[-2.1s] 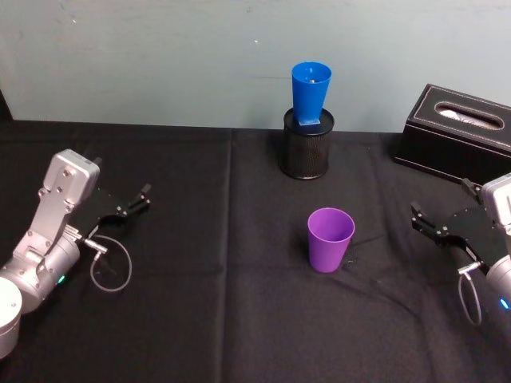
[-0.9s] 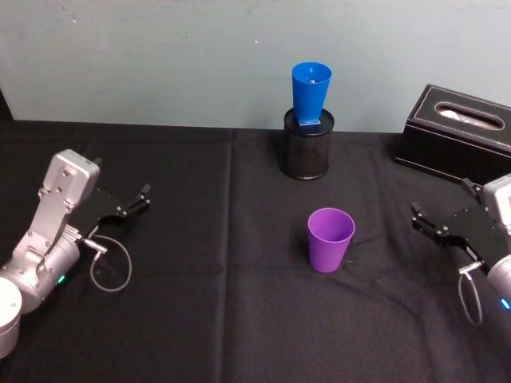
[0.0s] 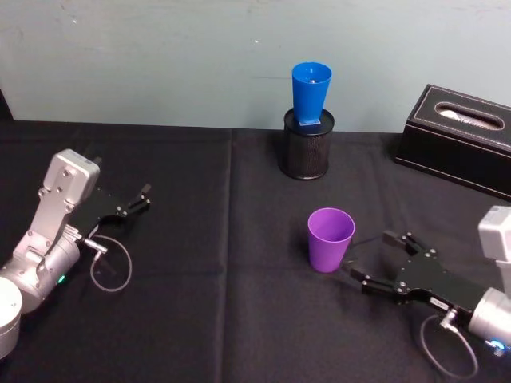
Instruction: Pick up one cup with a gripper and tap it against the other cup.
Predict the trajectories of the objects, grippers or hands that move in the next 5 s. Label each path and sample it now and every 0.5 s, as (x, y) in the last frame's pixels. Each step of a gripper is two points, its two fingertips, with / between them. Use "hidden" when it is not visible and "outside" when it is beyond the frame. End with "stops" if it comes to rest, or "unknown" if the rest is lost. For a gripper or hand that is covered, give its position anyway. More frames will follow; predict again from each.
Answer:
purple plastic cup: (330, 239) (330, 239) (330, 239) (330, 239) (330, 239) (330, 239) (330, 239) (330, 238) (334, 219) (340, 188) (347, 157)
robot's right gripper: (353, 271)/(384, 237) (328, 263)/(358, 230) (313, 250)/(344, 218) (308, 242)/(340, 211) (309, 242)/(340, 211) (309, 242)/(340, 211) (309, 242)/(340, 211) (310, 241)/(338, 212) (312, 238)/(336, 214) (320, 206)/(344, 181) (326, 156)/(351, 129)

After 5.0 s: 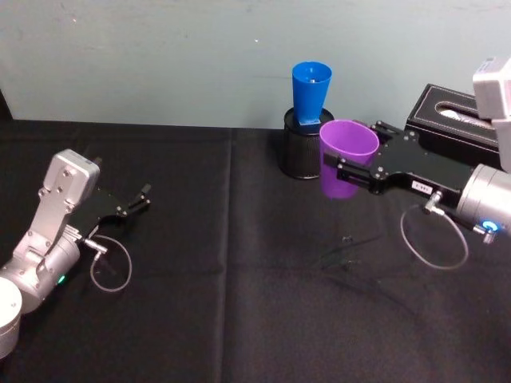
purple plastic cup: (347, 157) (346, 153) (345, 149) (345, 146) (345, 146) (343, 144) (339, 140) (326, 122) (322, 106) (322, 96) (323, 87)
robot's right gripper: (326, 156)/(351, 129) (324, 145)/(349, 117) (324, 144)/(349, 117) (324, 144)/(349, 117) (324, 144)/(349, 117) (324, 144)/(349, 117) (322, 144)/(347, 118) (307, 118)/(331, 96) (303, 101)/(327, 80) (305, 91)/(329, 71) (304, 82)/(328, 63)

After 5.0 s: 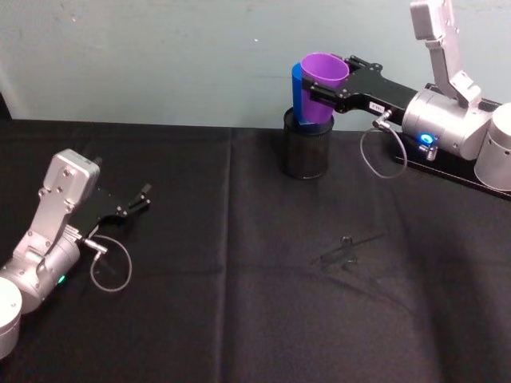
purple plastic cup: (323, 87) (317, 87) (316, 84) (316, 80) (315, 76) (315, 71) stops
robot's right gripper: (304, 82)/(328, 63) (299, 85)/(323, 66) (298, 79)/(323, 59) (298, 75)/(323, 56) (298, 71)/(323, 52) (297, 67)/(322, 47) stops

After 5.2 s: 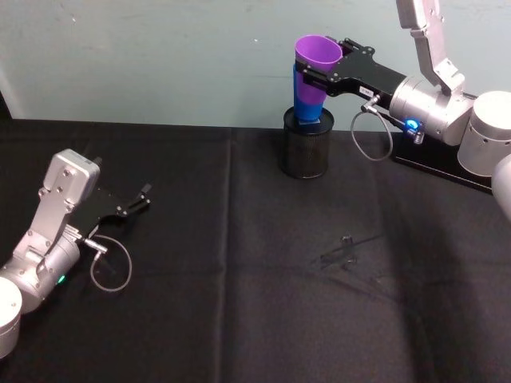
purple plastic cup: (315, 68) (313, 73) (313, 83) (322, 106) (333, 139) (336, 154) (336, 157) (335, 160) (335, 160) (334, 162) (335, 199)
robot's right gripper: (298, 64)/(323, 45) (298, 64)/(323, 45) (294, 76)/(319, 56) (304, 101)/(327, 77) (315, 138)/(338, 112) (316, 160)/(338, 134) (316, 159)/(339, 132) (316, 158)/(339, 132) (316, 159)/(339, 132) (314, 162)/(337, 135) (318, 199)/(339, 174)

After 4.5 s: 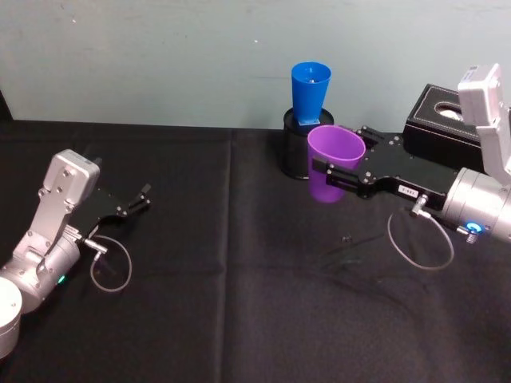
purple plastic cup: (334, 162) (335, 199) (334, 217) (333, 234) (333, 237) stops
robot's right gripper: (314, 162)/(337, 135) (318, 199)/(339, 174) (318, 226)/(339, 201) (316, 237)/(337, 211) (316, 240)/(336, 214) (313, 245)/(341, 209) (313, 230)/(342, 194) (364, 171)/(407, 155) (372, 185)/(417, 174) stops

